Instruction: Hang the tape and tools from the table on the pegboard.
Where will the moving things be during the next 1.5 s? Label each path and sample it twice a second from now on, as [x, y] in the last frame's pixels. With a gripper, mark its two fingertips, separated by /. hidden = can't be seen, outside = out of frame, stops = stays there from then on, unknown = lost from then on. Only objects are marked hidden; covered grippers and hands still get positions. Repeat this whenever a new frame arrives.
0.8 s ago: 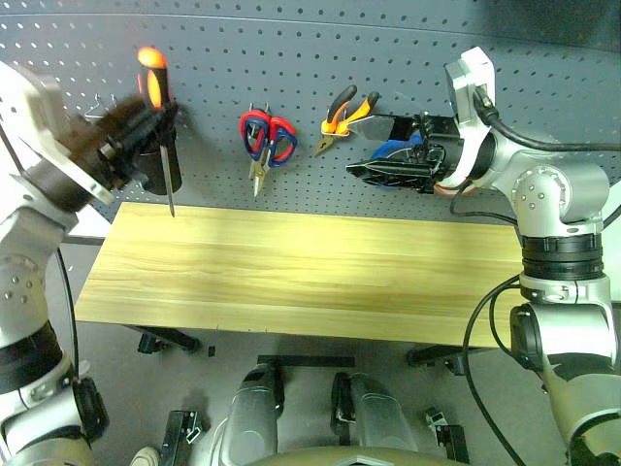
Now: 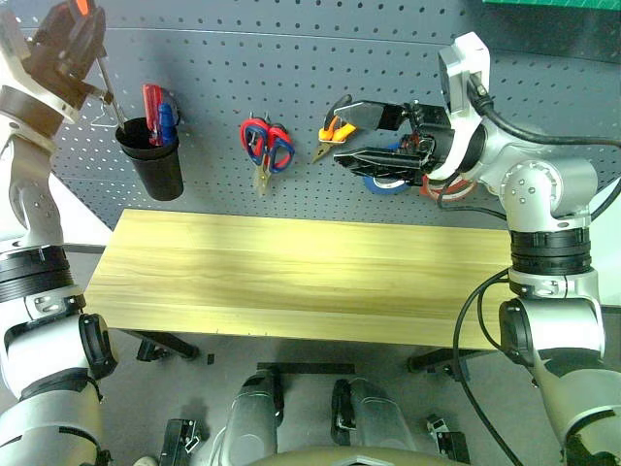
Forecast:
orange and black screwdriver: [94, 45] [105, 64] [122, 95] [138, 127]
left gripper: [70, 4]/[101, 10] [87, 46]/[115, 49] [110, 98]/[139, 115] [132, 151]/[162, 181]
right gripper: [334, 112]/[334, 156] [331, 122]/[330, 167] [341, 138]/[340, 180] [352, 153]/[351, 193]

